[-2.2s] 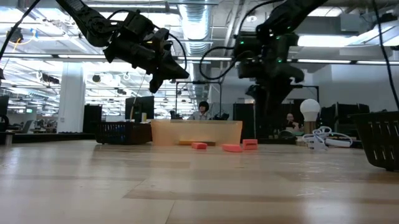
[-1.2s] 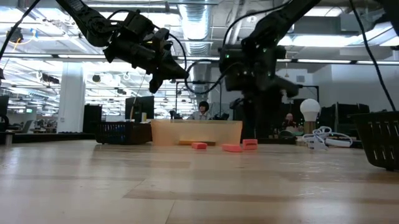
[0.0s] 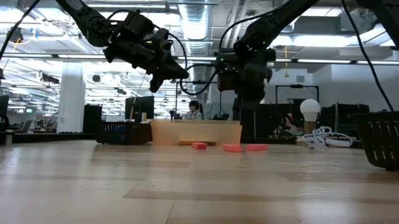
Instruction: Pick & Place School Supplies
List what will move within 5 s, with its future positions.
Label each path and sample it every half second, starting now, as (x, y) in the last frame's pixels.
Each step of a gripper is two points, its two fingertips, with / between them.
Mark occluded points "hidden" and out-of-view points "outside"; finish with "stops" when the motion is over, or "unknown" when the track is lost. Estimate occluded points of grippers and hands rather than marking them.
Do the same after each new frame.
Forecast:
robot's right gripper: (244, 124)/(243, 125) (239, 110)/(239, 110) (248, 124)/(248, 124) (256, 138)/(256, 138) (256, 137)/(256, 137) (265, 149)/(265, 149) (259, 133)/(259, 133) (258, 141)/(258, 141) (262, 143)/(262, 143) (255, 139)/(255, 139) (258, 145)/(258, 145)

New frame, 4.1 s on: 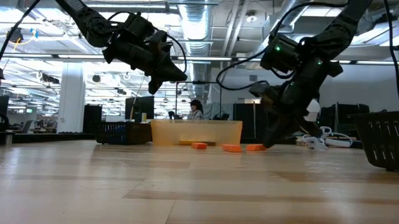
robot's left gripper: (186, 78)/(186, 78) (186, 78)/(186, 78) (186, 78)/(186, 78) (186, 78)/(186, 78) (185, 80)/(185, 80) (176, 95)/(176, 94) (182, 85)/(182, 85) stops
robot's right gripper: (265, 146)/(265, 146) (256, 139)/(256, 139) (258, 147)/(258, 147) (260, 150)/(260, 150) (278, 159)/(278, 159) (255, 133)/(255, 133) (233, 64)/(234, 68) (253, 92)/(255, 103) (263, 118)/(255, 123) (266, 126)/(258, 131) (267, 132)/(259, 137)

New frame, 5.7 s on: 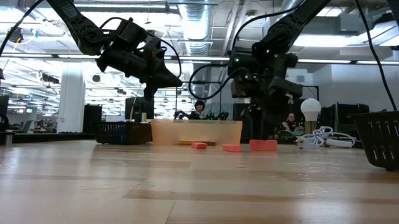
pink eraser: (263, 145) (262, 145) (254, 104) (306, 60) (372, 70) (387, 127) (391, 154) (391, 156) (390, 159) stops
robot's left gripper: (182, 84)/(182, 84) (182, 84)/(182, 84) (182, 84)/(182, 84) (182, 82)/(182, 82) (182, 79)/(182, 79) (182, 76)/(182, 76) (186, 64)/(186, 63) (203, 23)/(203, 23) (203, 47)/(203, 47) (193, 103)/(193, 103) (202, 126)/(202, 126)
robot's right gripper: (264, 139)/(257, 143) (262, 157)/(261, 158) (244, 117)/(244, 118) (267, 48)/(267, 50) (370, 71)/(371, 73) outside (376, 76)/(394, 109) (282, 16)/(285, 27) outside outside outside

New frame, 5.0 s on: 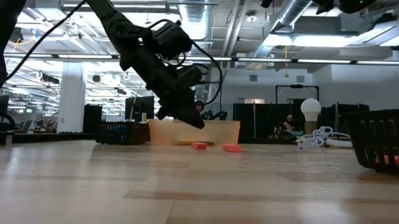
robot's left gripper: (202, 126)/(202, 126) (215, 88)/(215, 88) (213, 65)/(213, 65) (214, 66)/(214, 66) (214, 65)/(214, 65) (211, 70)/(211, 70) (202, 89)/(202, 89) (200, 127)/(200, 127) (198, 139)/(198, 139) (194, 144)/(194, 144) (181, 155)/(181, 155)

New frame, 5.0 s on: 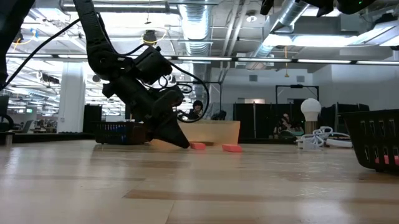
robot's left gripper: (181, 155)/(181, 155) (193, 133)/(194, 133) (195, 137)/(195, 137) (195, 139)/(195, 139) (196, 148)/(196, 148) (188, 154)/(188, 154) (181, 160)/(181, 159) (175, 153)/(175, 153) (165, 111)/(165, 111) (176, 75)/(176, 75) (186, 62)/(186, 61)

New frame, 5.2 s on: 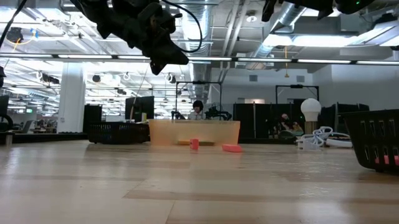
pink eraser: (194, 144) (194, 144) (194, 144) (194, 144) (194, 144) (194, 144) (194, 144) (194, 144) (194, 143) (201, 120) (216, 63)
robot's left gripper: (187, 62)/(187, 61) (183, 67)/(183, 67) (174, 73)/(174, 72) (177, 77)/(172, 76) (188, 122)/(177, 126) (200, 116)/(191, 118) (197, 118)/(187, 120) (196, 136)/(184, 139) (199, 143)/(187, 146) (195, 147)/(193, 147) (223, 65)/(223, 64)

